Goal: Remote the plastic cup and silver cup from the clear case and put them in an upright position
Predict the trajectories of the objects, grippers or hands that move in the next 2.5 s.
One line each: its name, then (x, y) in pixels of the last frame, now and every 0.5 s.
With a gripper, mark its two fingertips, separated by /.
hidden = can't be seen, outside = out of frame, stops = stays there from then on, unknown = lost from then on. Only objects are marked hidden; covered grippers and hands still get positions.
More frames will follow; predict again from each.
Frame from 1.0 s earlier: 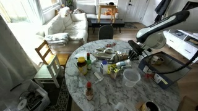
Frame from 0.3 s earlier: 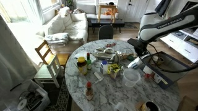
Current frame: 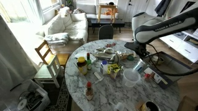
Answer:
silver cup: (141, 66) (138, 68) (136, 66) stops
gripper: (142, 59)/(142, 59) (140, 61)/(139, 61) (140, 63)/(138, 61) (144, 59)/(138, 54) (153, 46)/(142, 43) (162, 36)/(148, 33)

